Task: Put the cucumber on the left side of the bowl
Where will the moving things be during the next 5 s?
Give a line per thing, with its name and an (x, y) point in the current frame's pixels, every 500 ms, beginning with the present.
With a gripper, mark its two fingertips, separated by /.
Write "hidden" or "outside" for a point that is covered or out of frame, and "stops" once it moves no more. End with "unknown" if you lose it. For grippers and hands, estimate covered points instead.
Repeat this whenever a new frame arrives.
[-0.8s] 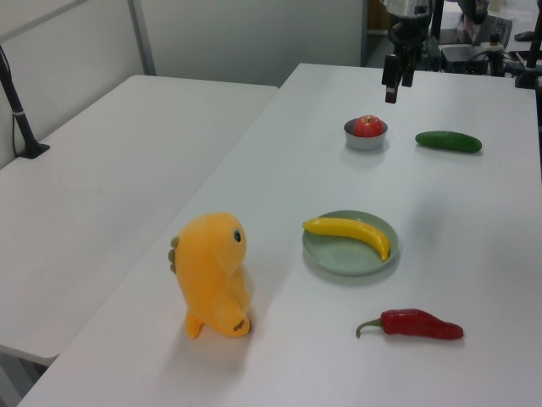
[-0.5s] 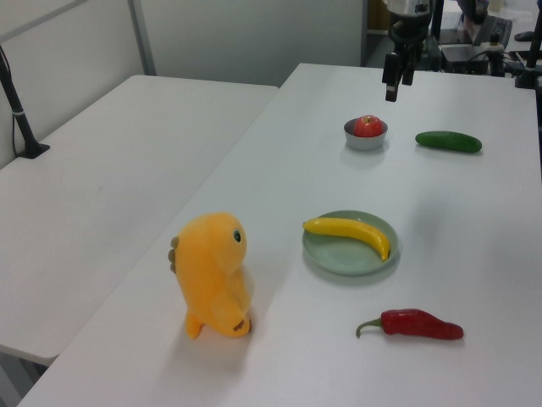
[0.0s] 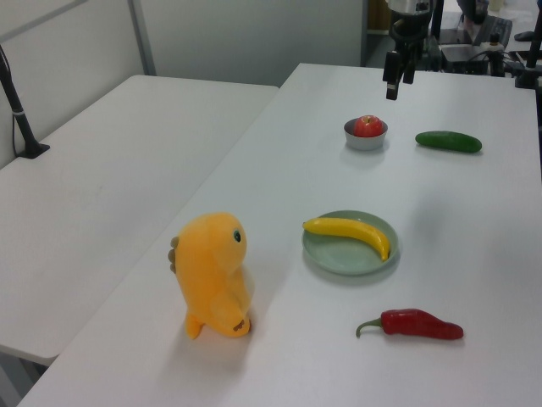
green cucumber: (449, 142) (449, 142) (449, 142) (449, 142) (449, 142) (449, 142) (449, 142) (449, 141) (448, 139) (436, 138) (416, 137)
gripper: (407, 84)/(392, 99) (407, 84)/(392, 98) (408, 83)/(392, 98) (413, 87)/(401, 102) (447, 82)/(436, 101) (467, 85)/(456, 102) (461, 113)/(451, 131) (458, 126)/(449, 144) (452, 135)/(447, 145) (446, 136)/(442, 146) (423, 135)/(420, 145)

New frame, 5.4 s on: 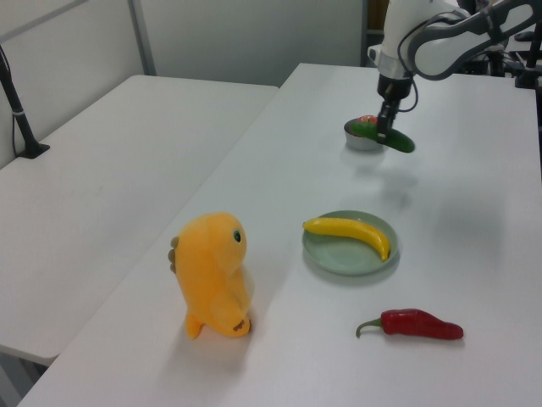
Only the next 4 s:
green cucumber: (383, 137) (366, 136) (368, 132) (369, 134) (370, 144) (370, 158) stops
gripper: (389, 133)/(384, 143) (370, 133)/(364, 142) (373, 128)/(366, 136) (373, 130)/(367, 139) (375, 134)/(367, 144) (377, 126)/(365, 142) (397, 96)/(385, 114) (400, 72)/(385, 85) (393, 78)/(378, 90)

